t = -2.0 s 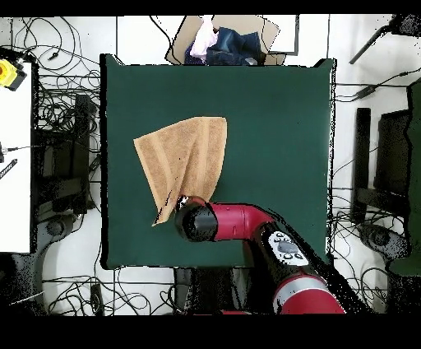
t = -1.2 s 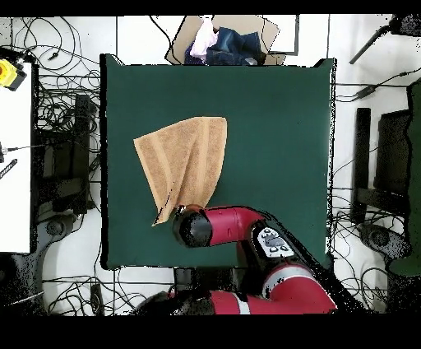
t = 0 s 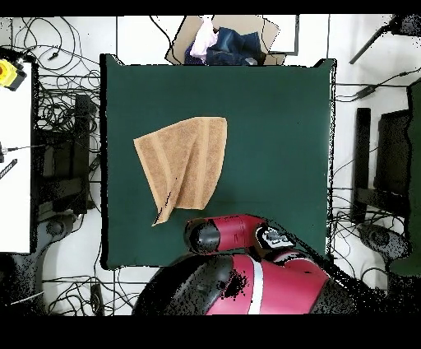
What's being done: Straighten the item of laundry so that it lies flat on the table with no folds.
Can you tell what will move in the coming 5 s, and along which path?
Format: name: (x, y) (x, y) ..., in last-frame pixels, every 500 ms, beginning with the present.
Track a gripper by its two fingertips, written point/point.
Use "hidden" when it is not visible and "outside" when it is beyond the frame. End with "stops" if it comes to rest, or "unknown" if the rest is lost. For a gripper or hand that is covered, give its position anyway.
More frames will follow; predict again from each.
gripper: (195, 228)/(206, 229) (195, 228)/(206, 229) (195, 228)/(206, 229) (198, 226)/(209, 227) (201, 225)/(212, 227) (200, 228)/(210, 230) (195, 229)/(206, 231) (195, 229)/(206, 232) (193, 226)/(204, 229) (192, 224)/(203, 227) (189, 221)/(200, 224)

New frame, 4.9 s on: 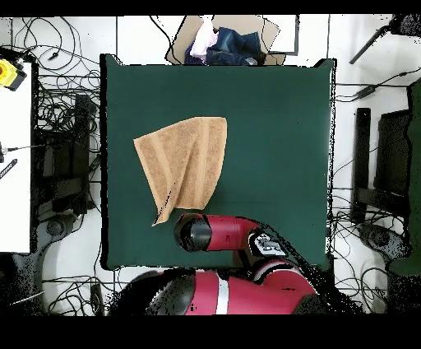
gripper: (190, 222)/(201, 225) (188, 219)/(199, 222) (188, 219)/(199, 222) (189, 221)/(199, 225) (186, 220)/(197, 224) (184, 219)/(194, 223) (183, 221)/(193, 225) (183, 221)/(193, 225) (178, 230)/(188, 235) (164, 244)/(175, 249) (164, 240)/(175, 244)

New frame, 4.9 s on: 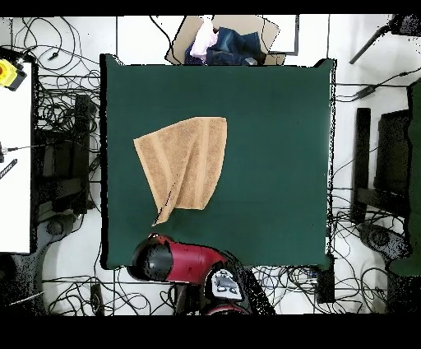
gripper: (163, 240)/(174, 245) (175, 227)/(185, 232) (180, 212)/(190, 217) (190, 194)/(201, 199) (208, 184)/(218, 189) (211, 191)/(221, 196) (208, 195)/(219, 199) (210, 194)/(221, 198) (212, 193)/(222, 195) (211, 192)/(221, 194) (204, 185)/(215, 187)

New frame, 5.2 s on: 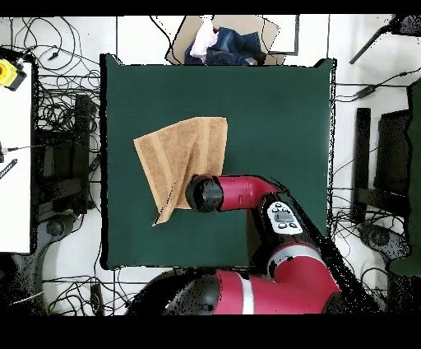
gripper: (202, 182)/(213, 185) (196, 179)/(207, 182) (189, 181)/(200, 184) (188, 189)/(199, 192) (186, 191)/(197, 193) (185, 195)/(196, 198) (186, 203)/(196, 206) (186, 202)/(196, 206) (186, 202)/(196, 205) (191, 204)/(196, 206) (194, 205)/(194, 205)

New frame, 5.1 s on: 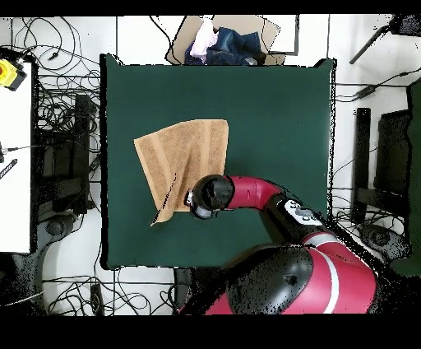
gripper: (194, 205)/(194, 205) (194, 205)/(194, 205) (194, 205)/(194, 205) (194, 205)/(194, 205) (194, 205)/(194, 205) (194, 205)/(194, 205) (194, 205)/(194, 205) (198, 205)/(198, 205) (214, 200)/(214, 200) (218, 199)/(218, 199) (221, 196)/(221, 196)

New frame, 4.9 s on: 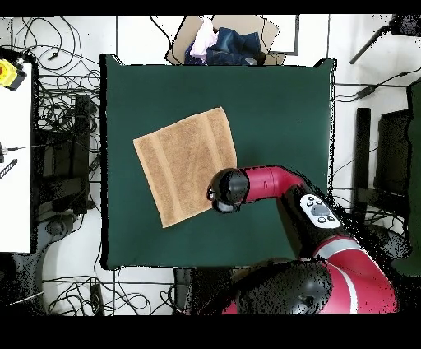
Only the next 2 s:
tan towel: (189, 165) (191, 164) (198, 165) (202, 164) (203, 163)
gripper: (220, 198)/(220, 198) (225, 194)/(225, 194) (239, 190)/(239, 190) (245, 185)/(245, 185) (246, 183)/(246, 183)

